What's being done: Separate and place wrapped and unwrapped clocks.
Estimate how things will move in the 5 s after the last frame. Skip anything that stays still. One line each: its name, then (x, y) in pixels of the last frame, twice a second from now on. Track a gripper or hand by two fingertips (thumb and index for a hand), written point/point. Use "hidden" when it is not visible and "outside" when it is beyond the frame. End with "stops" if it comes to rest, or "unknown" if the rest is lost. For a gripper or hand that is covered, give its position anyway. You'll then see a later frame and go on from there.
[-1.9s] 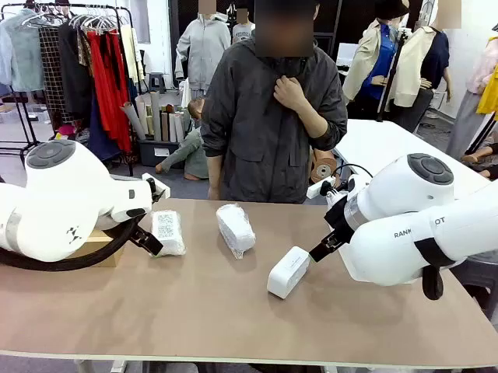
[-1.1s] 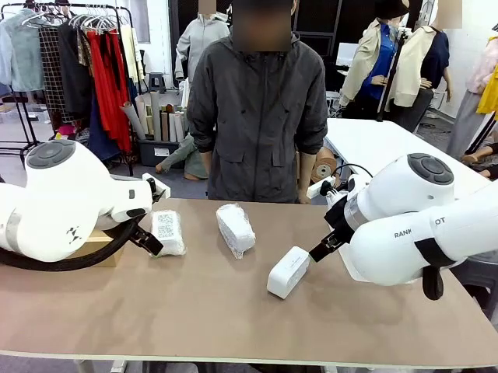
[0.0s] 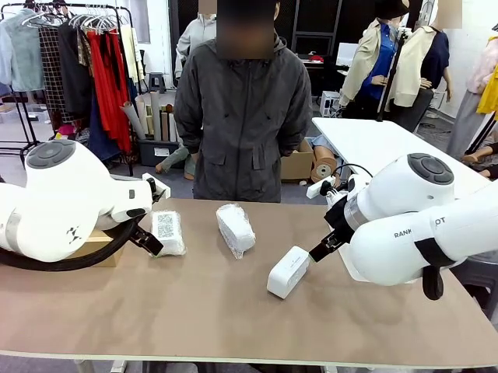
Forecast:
robot's left gripper: (157, 253)/(132, 237) (158, 255)/(133, 238) (161, 253)/(140, 235) (149, 225)/(142, 202) (148, 219)/(151, 191) (148, 219)/(151, 191) (144, 219)/(150, 193) (130, 204)/(140, 182) (120, 197)/(133, 175) (118, 196)/(131, 173) (115, 192)/(129, 170)
robot's right gripper: (336, 241)/(312, 258) (334, 242)/(310, 260) (326, 244)/(303, 261) (324, 221)/(313, 239) (323, 203)/(322, 223) (323, 204)/(323, 225) (324, 199)/(325, 221) (328, 182)/(334, 203) (336, 173)/(345, 193) (340, 170)/(349, 190) (344, 165)/(355, 185)

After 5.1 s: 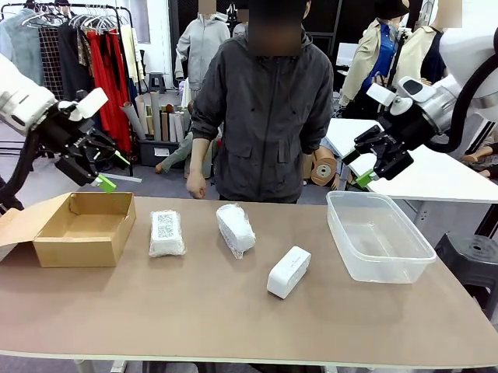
hand on the left: (203, 195)/(198, 198) (198, 187)/(193, 188) (201, 193)/(196, 195) (197, 193)/(191, 197) (188, 187)/(178, 195) (184, 184)/(172, 196) (188, 187)/(175, 201) stops
robot's left gripper: (114, 190)/(128, 168) (106, 181)/(119, 159) (100, 170)/(113, 152) stops
robot's right gripper: (345, 164)/(357, 184) (353, 153)/(364, 170) (363, 147)/(374, 162) stops

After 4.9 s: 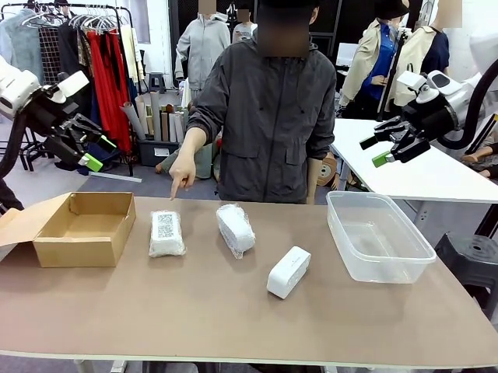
robot's left gripper: (100, 168)/(113, 150) (100, 168)/(113, 150) (109, 166)/(116, 150) (148, 160)/(137, 150) (162, 171)/(149, 161) (158, 172)/(142, 161) (162, 188)/(130, 182) (178, 189)/(144, 187) (172, 192)/(136, 192) (174, 202)/(139, 204) (177, 208)/(144, 210)

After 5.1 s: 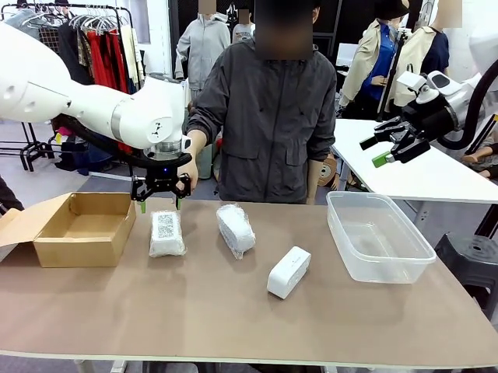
white bubble-wrapped clock with label: (167, 234) (167, 234) (167, 234) (167, 234) (167, 234) (166, 232) (162, 214) (162, 180) (160, 149) (162, 139) (163, 139)
hand on the left: (191, 189)/(176, 201) (190, 189)/(174, 203) (189, 190)/(173, 203) (190, 191)/(175, 205) (191, 192)/(177, 205) (203, 189)/(195, 199) (224, 197)/(219, 201) (219, 195)/(216, 198) (216, 192)/(212, 195) (209, 197)/(206, 199) (204, 197)/(201, 199)
hand on the right: (307, 207)/(310, 214) (307, 207)/(310, 214) (307, 207)/(310, 214) (307, 207)/(310, 214) (307, 207)/(310, 214) (306, 207)/(310, 214) (306, 206)/(309, 212) (301, 201)/(304, 206) (288, 199)/(293, 203) (284, 203)/(288, 207) (279, 203)/(284, 207)
robot's left gripper: (177, 208)/(144, 211) (180, 212)/(150, 214) (179, 217)/(148, 220) (182, 227)/(151, 230) (181, 232)/(152, 234) (179, 232)/(154, 234) (176, 216)/(149, 217) (181, 180)/(151, 180) (180, 148)/(150, 144) (184, 139)/(153, 135) (184, 140)/(153, 136)

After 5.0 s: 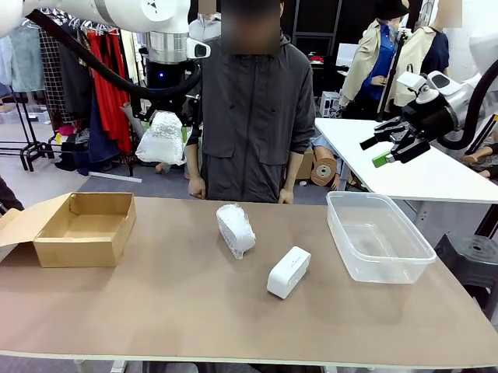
white bubble-wrapped clock with label: (163, 139) (162, 139) (157, 140) (124, 148) (88, 165) (69, 176) (70, 178) (70, 186) (67, 200) (68, 210) (69, 217)
robot's left gripper: (184, 140)/(153, 136) (184, 140)/(153, 136) (182, 142)/(151, 138) (146, 145)/(115, 139) (108, 168)/(76, 161) (91, 175)/(59, 168) (90, 178)/(59, 171) (91, 183)/(60, 177) (85, 201)/(56, 194) (87, 211)/(58, 205) (87, 218)/(60, 212)

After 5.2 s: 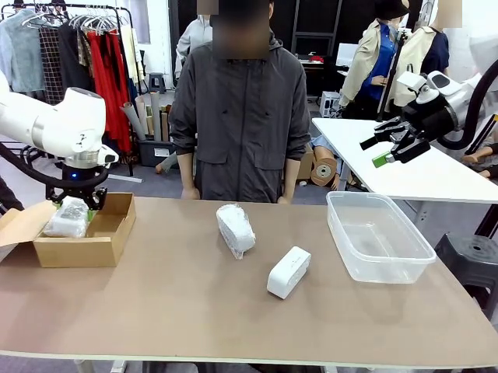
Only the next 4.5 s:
white bubble-wrapped clock with label: (68, 220) (72, 223) (74, 224) (76, 224) stops
robot's left gripper: (87, 220)/(60, 214) (89, 222)/(62, 217) (89, 225)/(62, 220) (90, 225)/(62, 220) (93, 217)/(60, 211) (94, 206)/(60, 198) (94, 207)/(60, 199) (93, 207)/(60, 199) (108, 205)/(79, 196) (122, 188)/(101, 177)

